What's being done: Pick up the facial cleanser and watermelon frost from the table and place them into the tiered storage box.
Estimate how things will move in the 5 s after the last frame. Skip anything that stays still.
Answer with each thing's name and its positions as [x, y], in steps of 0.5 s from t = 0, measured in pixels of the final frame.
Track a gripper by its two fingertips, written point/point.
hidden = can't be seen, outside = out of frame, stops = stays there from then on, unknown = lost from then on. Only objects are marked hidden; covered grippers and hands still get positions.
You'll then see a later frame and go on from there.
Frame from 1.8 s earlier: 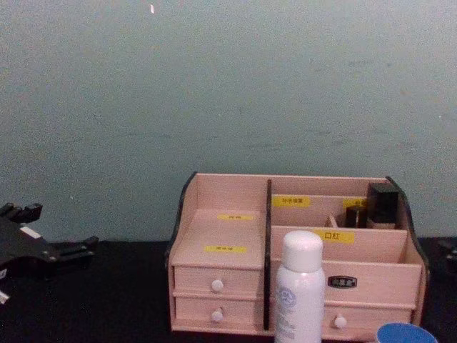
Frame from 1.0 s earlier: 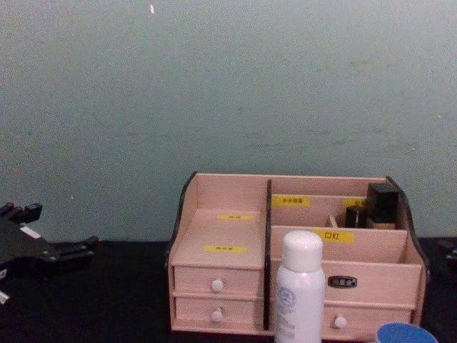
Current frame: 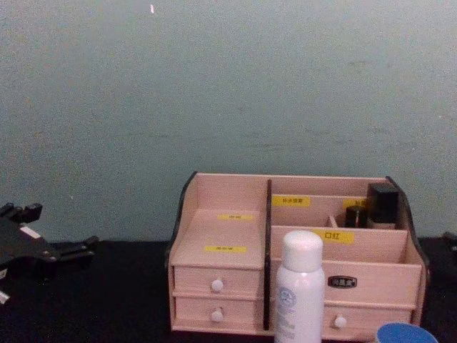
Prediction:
robot's right gripper: [451, 239]/outside outside [417, 255]/[452, 208] [360, 295]/[391, 246] [321, 297]/[353, 253] [288, 295]/[323, 255] [273, 299]/[309, 261] [271, 307]/[307, 270] [273, 313]/[308, 276] [273, 313]/[309, 276] [277, 305]/[302, 281]

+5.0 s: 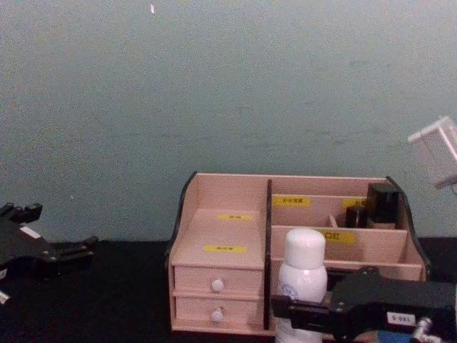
white spray bottle: [301, 307] [301, 307] [303, 251] [307, 192] [314, 148] [318, 156] [314, 173] [314, 193] [315, 195] [312, 199] [309, 201]
robot's right gripper: [277, 305]/[302, 281] [279, 304]/[300, 282] [280, 290]/[301, 268] [284, 178]/[307, 165] [295, 138]/[319, 128] [299, 151]/[323, 141] [296, 170]/[319, 159] [295, 193]/[318, 181] [297, 196]/[320, 184] [293, 198]/[323, 183] [290, 200]/[328, 180]

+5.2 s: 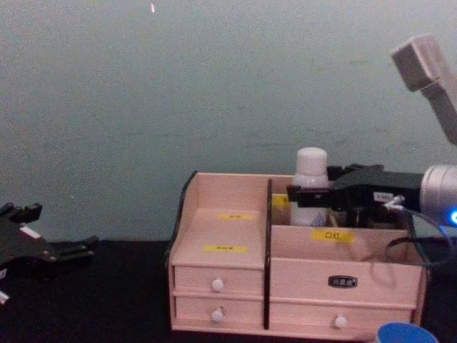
robot's right gripper: [293, 192]/[332, 172] [327, 174]/[366, 152] [396, 234]/[424, 200] [412, 326]/[433, 282] outside/[429, 304] outside/[426, 312] outside/[422, 318] outside/[417, 323] stops

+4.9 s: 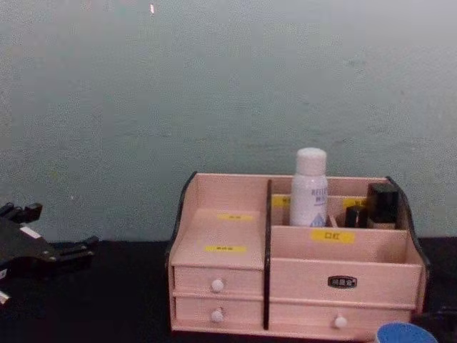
clear jar with blue lid: [403, 342] [403, 340] [403, 340] [389, 332] [339, 281] [282, 229] [260, 216] [246, 212] [232, 209] [229, 209] [226, 214]
robot's right gripper: outside/[417, 324] outside/[413, 329] outside/[413, 329] outside/[404, 314] [340, 283]/[356, 255] [273, 219]/[294, 197] [233, 193]/[257, 175] [214, 189]/[240, 174] [213, 198]/[240, 184] [214, 198]/[241, 184] [208, 201]/[246, 181]

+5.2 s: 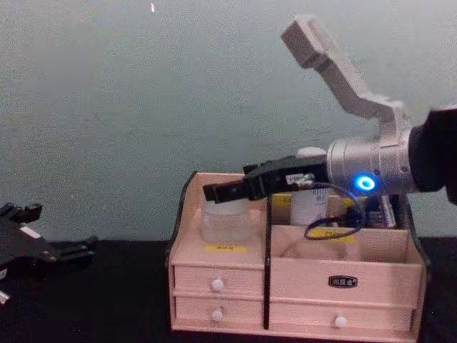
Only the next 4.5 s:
robot's right gripper: [209, 195]/[247, 174] [242, 186]/[278, 162] [372, 212]/[404, 179] outside [451, 271]/outside [451, 268]/outside stops

